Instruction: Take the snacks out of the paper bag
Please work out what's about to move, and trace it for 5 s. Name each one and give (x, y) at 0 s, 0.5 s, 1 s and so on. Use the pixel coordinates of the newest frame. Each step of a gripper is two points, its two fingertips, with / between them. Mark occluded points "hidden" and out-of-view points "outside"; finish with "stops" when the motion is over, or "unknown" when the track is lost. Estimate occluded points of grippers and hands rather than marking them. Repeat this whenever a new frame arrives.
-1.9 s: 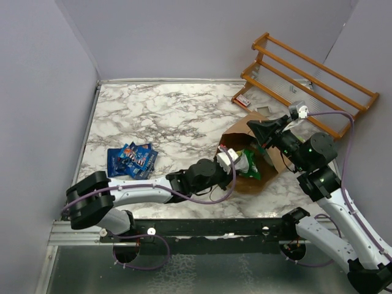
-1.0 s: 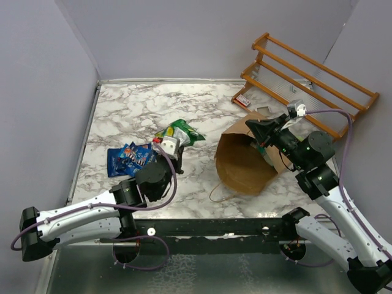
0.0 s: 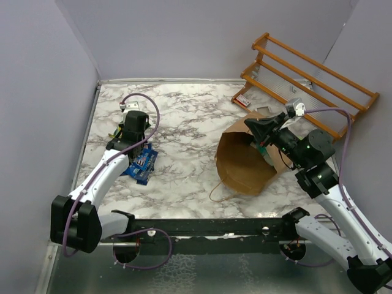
brown paper bag: (251, 154) (251, 154) (252, 154) (252, 153) (252, 153) (252, 153) (252, 153) (252, 151) (252, 149) (253, 152) (257, 146)
green and yellow snack bag: (130, 130) hidden hidden (138, 132) stops
teal snack bag: (263, 153) (264, 153) (264, 153) (264, 153) (265, 153) (265, 153) (266, 154) (268, 153) hidden (266, 150) (268, 144)
robot's left gripper: (135, 136)/(135, 136) (134, 143)/(135, 143) (136, 138)/(144, 136) (181, 137)/(192, 143) (222, 165)/(231, 177) (239, 163)/(242, 169) (242, 140)/(248, 151) (243, 129)/(249, 141) (245, 132)/(246, 133) (244, 138)/(244, 138) (227, 151)/(227, 151)
robot's right gripper: (246, 119)/(247, 119) (248, 119)/(248, 119) (249, 120)/(249, 119) (248, 120)/(249, 120) (248, 120)/(249, 120) (248, 120)/(249, 120) (249, 121)/(250, 120) (249, 121)/(250, 120) (248, 121)/(249, 120) (248, 112)/(249, 112) (265, 99)/(265, 99)

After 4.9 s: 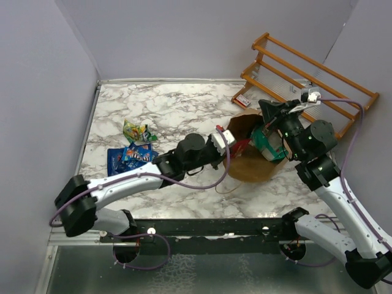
brown paper bag: (257, 147) (258, 142) (258, 137) (258, 138) (257, 141) (257, 146) stops
small red snack packet: (240, 146) hidden hidden hidden hidden hidden (107, 140) stops
robot's left gripper: (233, 151)/(233, 151) (192, 128)/(192, 128) (143, 120)/(143, 120) (125, 136)/(125, 136) (129, 138)/(142, 137) (170, 130)/(182, 134) (222, 154)/(229, 167) (257, 150)/(261, 163) (260, 138)/(264, 155) (268, 132)/(274, 149) (269, 140)/(276, 155)
robot's right gripper: (261, 100)/(261, 100) (274, 96)/(275, 96) (274, 96)/(275, 96) (275, 96)/(276, 96) (274, 98)/(274, 98) (265, 104)/(266, 104) (262, 106)/(263, 106) (260, 107)/(261, 106) stops

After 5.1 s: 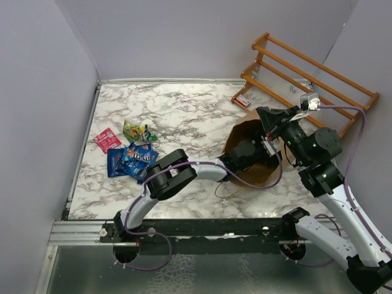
teal snack bag: hidden (262, 140) (257, 141) (252, 152) (242, 165) (185, 134) (140, 140) (125, 139) (122, 135) (125, 136) (126, 139)
blue M&M's packet: (136, 154) (136, 154) (136, 154) (136, 154) (136, 154) (136, 154) hidden hidden (138, 155) (140, 155) (144, 154)
robot's left gripper: (272, 135)/(282, 150) (276, 134)/(286, 145) (268, 143)/(270, 144) (262, 149)/(263, 151) (257, 164)/(257, 167) (199, 123)/(202, 125) (152, 130)/(154, 130) (119, 117)/(121, 117) (119, 120)/(122, 120) (125, 128)/(128, 128) (119, 124)/(134, 120)

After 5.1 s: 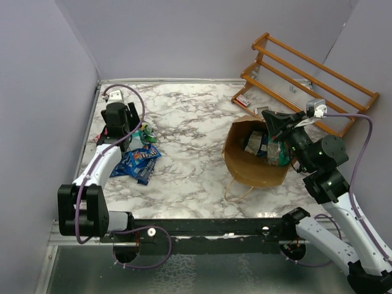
brown paper bag: (257, 152) (257, 152) (257, 154) (251, 160) (250, 162) (250, 160) (250, 161) (249, 161) (247, 162) (250, 161) (257, 155)
dark blue and white snack bag: (257, 143) (257, 143) (257, 144) (252, 151) (251, 152) hidden hidden hidden hidden (247, 153) (245, 160)
teal snack bag: (278, 151) (278, 151) (278, 152) (269, 159) (268, 160) hidden (268, 162) (265, 164) (263, 167) (269, 165) (272, 162)
robot's left gripper: (119, 121)/(135, 117) (142, 111)/(155, 111) (203, 137)/(214, 149) (242, 166)/(251, 182) (251, 163)/(255, 168) (240, 148)/(249, 157) (245, 135)/(259, 146) (239, 129)/(252, 138) (249, 140)/(249, 140) (250, 145)/(250, 146) (243, 154)/(243, 155)
robot's right gripper: (263, 111)/(264, 110) (264, 111)/(265, 111) (263, 111)/(264, 111) (240, 130)/(241, 129) (239, 133)/(239, 132) (241, 133)/(242, 132) (242, 132)/(242, 131) (242, 132)/(242, 131) (246, 127)/(246, 127) (255, 119)/(255, 118) (262, 114)/(262, 114)

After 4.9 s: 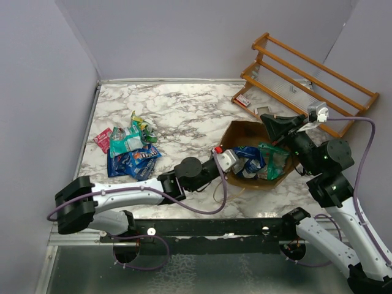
brown paper bag: (257, 155) (258, 153) (257, 151) (257, 149) (257, 149) (257, 149) (256, 152) (254, 158) (250, 166) (248, 170) (249, 164)
dark blue and white snack bag: (247, 162) (225, 146) (158, 123) (146, 160) (142, 167) (146, 168) stops
teal snack bag: (273, 162) (271, 162) (271, 162) (271, 162) (271, 162) (271, 162) (271, 162) (270, 164) (267, 166) (262, 166) (262, 164)
robot's left gripper: (242, 155)/(243, 155) (215, 137)/(215, 138) (151, 122)/(151, 122) (144, 157)/(144, 156) (132, 166)/(134, 165) (131, 154)/(150, 145) (171, 125)/(192, 130) (202, 137)/(213, 156) (240, 170)/(245, 192) (248, 171)/(255, 184) (251, 163)/(259, 172)
robot's right gripper: (262, 114)/(262, 114) (261, 114)/(262, 113) (260, 114)/(261, 114) (260, 114)/(261, 114) (260, 114)/(260, 114) (260, 115)/(261, 114) (254, 113)/(255, 113) (234, 132)/(234, 131) (235, 130)/(235, 130) (237, 126)/(237, 125) (246, 110)/(247, 109)

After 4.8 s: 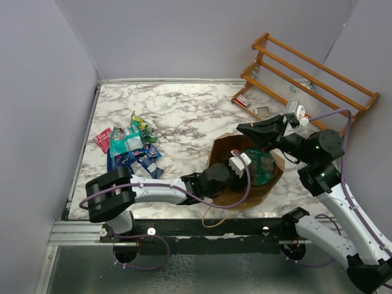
brown paper bag: (246, 171) (253, 153) (239, 140) (238, 147) (237, 155) (239, 160) (247, 155) (246, 153) (245, 153) (247, 157) (248, 157)
teal snack bag: (260, 167) (265, 160) (255, 141) (250, 144) (247, 148) (251, 152) (262, 149) (261, 150) (262, 150) hidden hidden
robot's left gripper: (245, 169)/(252, 177) (255, 155)/(264, 163) (249, 154)/(259, 164) (232, 167)/(241, 176) (231, 167)/(237, 172) (230, 161)/(237, 166) (241, 145)/(249, 151) (240, 161)/(250, 173) (252, 165)/(255, 167) (249, 159)/(253, 162) (249, 149)/(259, 156)
robot's right gripper: (238, 125)/(238, 125) (258, 92)/(258, 91) (244, 113)/(244, 112) (227, 134)/(227, 133) (228, 132)/(228, 132) (234, 130)/(235, 129) (246, 125)/(247, 125) (239, 124)/(240, 123) (240, 121)/(240, 121) (242, 125)/(242, 124) (242, 125)/(242, 124)

